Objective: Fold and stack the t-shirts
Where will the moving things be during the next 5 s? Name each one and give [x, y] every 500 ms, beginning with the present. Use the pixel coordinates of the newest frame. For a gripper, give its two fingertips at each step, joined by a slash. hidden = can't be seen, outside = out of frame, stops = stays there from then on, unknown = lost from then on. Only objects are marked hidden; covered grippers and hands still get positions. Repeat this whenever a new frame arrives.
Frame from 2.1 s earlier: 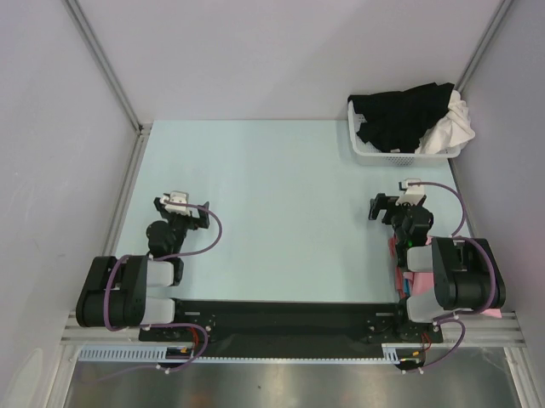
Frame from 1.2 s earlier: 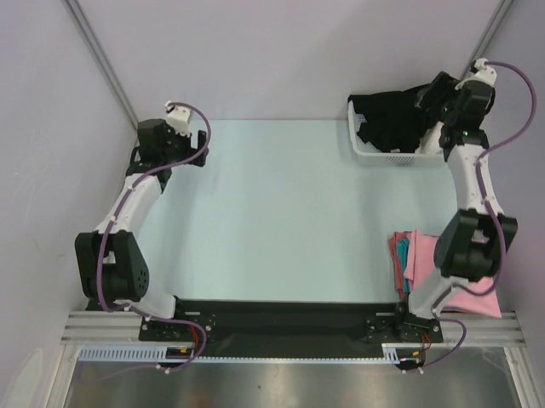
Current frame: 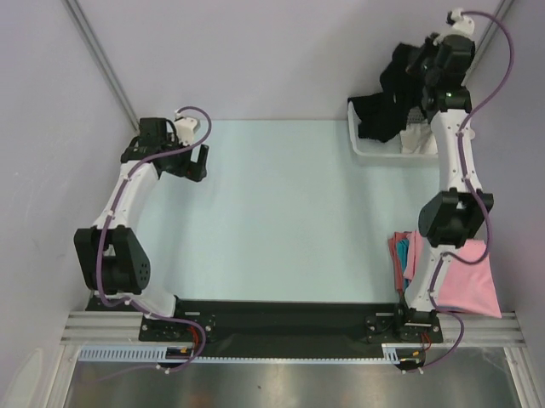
black t-shirt: [397, 95] [290, 106] [265, 216] [264, 219] [263, 219] [252, 209] [251, 208] [252, 208] [257, 198] [266, 171] [254, 200]
robot's left gripper: [181, 165]/[206, 174] [154, 156]/[182, 164] [159, 173]/[185, 182] [206, 236]/[220, 253] [213, 249]/[213, 249] [184, 176]/[190, 179] [185, 198]/[200, 215] [198, 251]/[206, 269] [182, 229]/[182, 229] [88, 152]/[88, 152] [86, 119]/[86, 119]
robot's right gripper: [410, 56]/[410, 56] [311, 31]/[311, 31] [306, 136]/[319, 138] [283, 229]/[293, 218] [286, 244]/[288, 241] [306, 224]/[306, 224] [299, 233]/[309, 227] [292, 240]/[295, 239] [308, 200]/[308, 200] [408, 128]/[408, 128] [379, 88]/[379, 88]

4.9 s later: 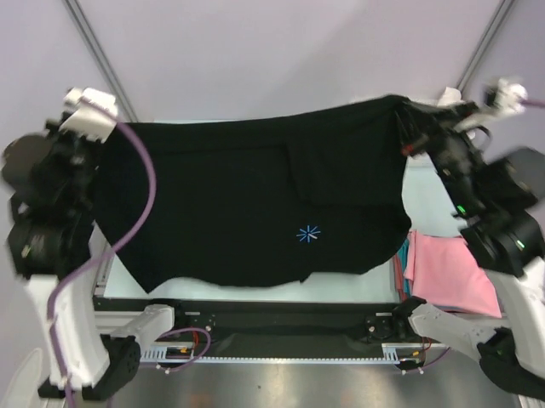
black t-shirt: [253, 194] [257, 196] [260, 191] [264, 187] [264, 187] [263, 186] [262, 187] [260, 194] [261, 193] [269, 183] [281, 171]
robot's left gripper: [72, 125]/[72, 125] [152, 124]/[152, 124] [152, 120]/[176, 131] [160, 173]/[180, 191] [151, 227]/[165, 249] [159, 235]/[159, 235] [133, 203]/[136, 205] [179, 235]/[190, 260] [176, 238]/[181, 247] [145, 174]/[145, 174] [112, 130]/[112, 130]
robot's right gripper: [393, 97]/[393, 97] [329, 103]/[329, 103] [313, 103]/[331, 105] [331, 162]/[354, 164] [333, 246]/[354, 249] [341, 253]/[341, 253] [357, 191]/[357, 191] [355, 215]/[355, 215] [356, 213]/[356, 213] [385, 168]/[385, 168] [427, 111]/[427, 111]

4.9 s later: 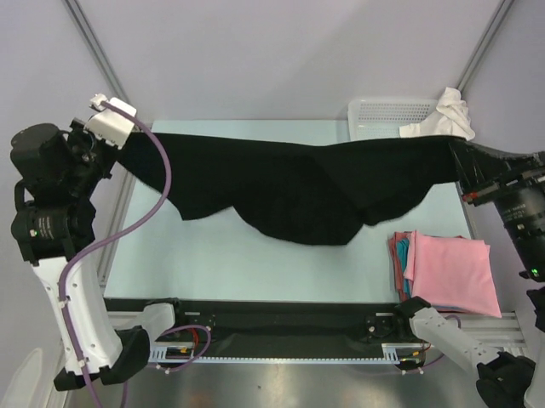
black t-shirt: [288, 178] [254, 142] [261, 107] [278, 136] [256, 186] [253, 186] [250, 181] [250, 181] [250, 181] [250, 181] [252, 186]
robot's left gripper: [105, 134]/[105, 134] [120, 100]/[120, 100] [101, 51]/[101, 51] [136, 150]/[136, 150] [144, 236]/[144, 236] [148, 213]/[148, 213] [152, 201]/[152, 201] [147, 193]/[158, 200] [138, 199]/[155, 211] [146, 219]/[156, 230] [148, 221]/[148, 221]
robot's right gripper: [452, 134]/[452, 134] [361, 55]/[361, 55] [394, 0]/[394, 0] [373, 130]/[373, 130] [357, 241]/[357, 241] [346, 208]/[346, 208] [337, 181]/[337, 181] [333, 172]/[340, 173] [341, 193]/[355, 195] [343, 218]/[346, 218] [355, 217]/[355, 217]

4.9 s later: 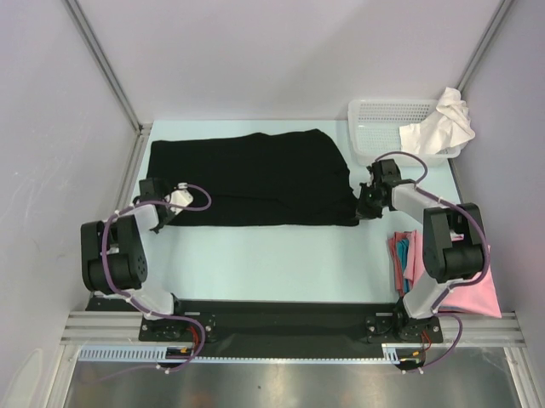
black t-shirt: [250, 181] [255, 199] stops
robot's left gripper: [150, 223]/[150, 223] [150, 239]/[150, 239] [132, 208]/[152, 225] [134, 208]/[154, 217] [136, 218]/[158, 225] [135, 216]/[158, 224] [134, 216]/[157, 224] [134, 217]/[157, 225] stops
robot's right gripper: [354, 217]/[354, 217] [365, 235]/[365, 235] [343, 211]/[356, 211] [294, 226]/[304, 221] [292, 221]/[293, 221] [287, 207]/[290, 205] [290, 211]/[293, 209] [292, 220]/[298, 217] [293, 219]/[294, 218] [291, 202]/[291, 202] [291, 210]/[306, 204]

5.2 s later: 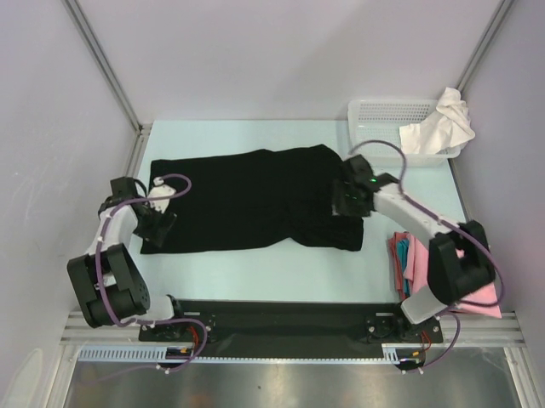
black t-shirt: [254, 201] [254, 201] [256, 205] [257, 213] [257, 214] [257, 214] [257, 214] [257, 214] [257, 217] [261, 232] [261, 232]
robot's left gripper: [141, 228]/[163, 241] [145, 240]/[161, 254] [156, 249]/[156, 249] [144, 258]/[160, 272] [127, 176]/[152, 183] [136, 173]/[158, 172] [144, 177]/[163, 174] [160, 178]/[161, 177] [152, 186]/[152, 186] [151, 229]/[151, 229] [151, 229]/[151, 229]
robot's right gripper: [335, 215]/[352, 216] [351, 245]/[358, 248] [366, 245]/[366, 245] [362, 248]/[378, 259] [328, 140]/[344, 142] [312, 154]/[327, 151] [318, 157]/[318, 157] [318, 155]/[318, 155] [329, 169]/[329, 169] [332, 219]/[337, 219] [322, 195]/[336, 195]

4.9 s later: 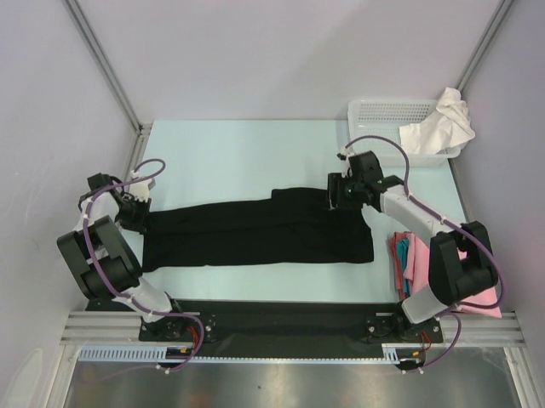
black t-shirt: [261, 232] [261, 232] [257, 218] [259, 219] [260, 227] stops
robot's left gripper: [151, 230]/[151, 230] [151, 229]/[151, 229] [150, 211]/[150, 211] [150, 178]/[150, 178] [153, 217]/[153, 217] [145, 218]/[159, 224] [216, 175]/[224, 183] [269, 212]/[272, 216] [267, 220]/[267, 220] [275, 207]/[280, 216] [279, 207]/[285, 212]
robot's right gripper: [325, 207]/[339, 206] [324, 210]/[328, 210] [327, 180]/[327, 180] [330, 154]/[330, 154] [335, 202]/[335, 202] [335, 208]/[342, 209] [346, 197]/[350, 198] [350, 209]/[350, 209] [353, 211]/[353, 211] [355, 203]/[361, 205] [342, 203]/[349, 205]

